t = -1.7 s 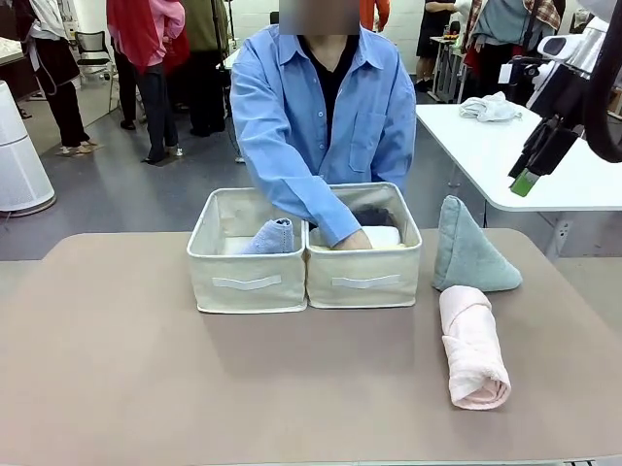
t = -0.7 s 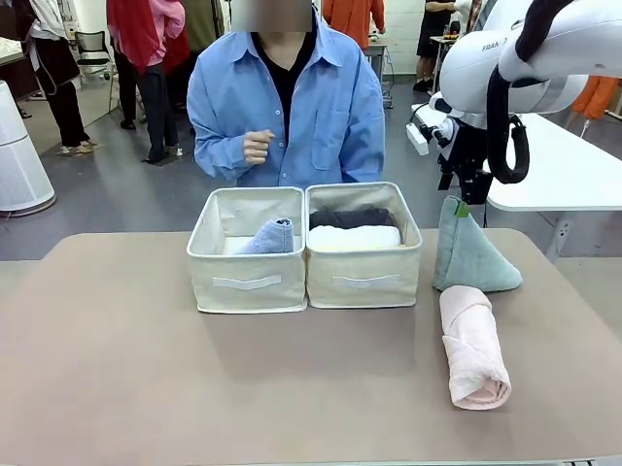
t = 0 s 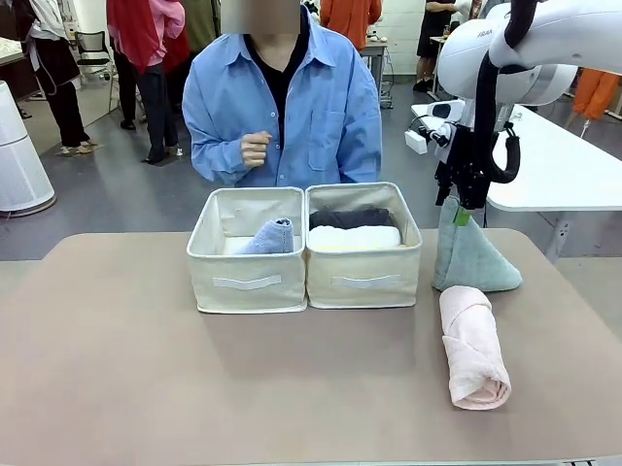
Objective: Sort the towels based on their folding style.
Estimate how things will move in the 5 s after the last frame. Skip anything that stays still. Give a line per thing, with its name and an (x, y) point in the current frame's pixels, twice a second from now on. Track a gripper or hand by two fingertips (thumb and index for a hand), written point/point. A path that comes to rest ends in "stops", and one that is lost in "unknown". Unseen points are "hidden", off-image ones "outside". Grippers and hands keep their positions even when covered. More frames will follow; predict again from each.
teal triangle-folded towel: (469, 253) (469, 253) (469, 254) (473, 250) hidden hidden hidden hidden (549, 213) (450, 175) (454, 173)
pink rolled towel: (474, 348) (474, 348) (474, 348) (474, 348) (474, 348) (476, 347) (466, 310) (388, 173) (346, 183) (351, 200) (354, 207)
hand on the left: (271, 136)/(266, 140) (288, 138)/(284, 142) (305, 140)/(302, 145) (302, 140)/(297, 145) (293, 138)/(289, 143) (288, 145)/(286, 151) (295, 149)/(292, 154) (300, 143)/(296, 149) (299, 139)/(296, 145) stops
hand on the right: outside outside outside (336, 127)/(337, 133) (380, 189)/(395, 206) (448, 307)/(500, 323) (448, 292)/(489, 310) (403, 169)/(397, 192) (346, 171)/(335, 188) (333, 189)/(326, 206) (328, 184)/(324, 197)
robot's right gripper: (441, 208)/(458, 226) (443, 217)/(458, 231) (448, 225)/(452, 229) (457, 213)/(459, 216) outside outside outside outside (541, 121)/(544, 125) (430, 109)/(431, 113) (435, 102)/(437, 107)

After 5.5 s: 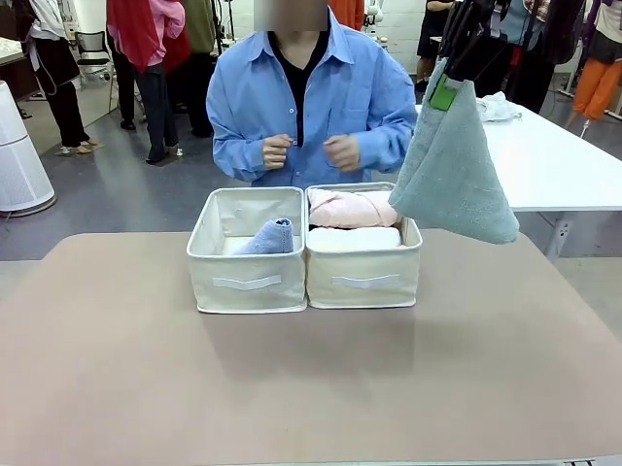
teal triangle-folded towel: (454, 173) (454, 173) (360, 124) (292, 178) (288, 172) (271, 177) (230, 188) (234, 209) (244, 210) (255, 211) (252, 229)
hand on the left: (292, 139)/(288, 145) (278, 142)/(276, 147) (277, 143)/(274, 148) (283, 149)/(280, 154) outside outside outside outside outside outside outside
robot's right gripper: (435, 103)/(436, 107) (435, 103)/(437, 107) (351, 49)/(350, 54) (276, 123)/(275, 128) (274, 124)/(274, 129) (248, 124)/(248, 129) (204, 142)/(205, 147) (218, 168)/(219, 172) (232, 173)/(233, 177) (236, 169)/(237, 173) (230, 191)/(232, 195)

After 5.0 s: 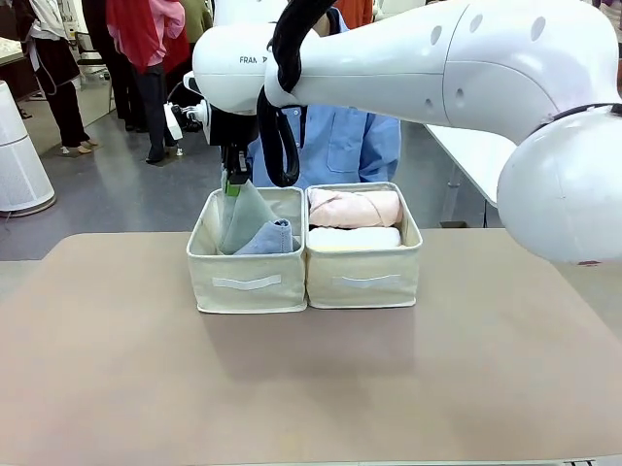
robot's right gripper: (230, 191)/(232, 195) (228, 206)/(229, 210) (229, 211)/(234, 226) (221, 196)/(230, 220) (221, 190)/(229, 214) (219, 156)/(229, 182) (320, 113)/(329, 144) (402, 171)/(409, 204) (397, 166)/(404, 199) (480, 113)/(499, 146) outside

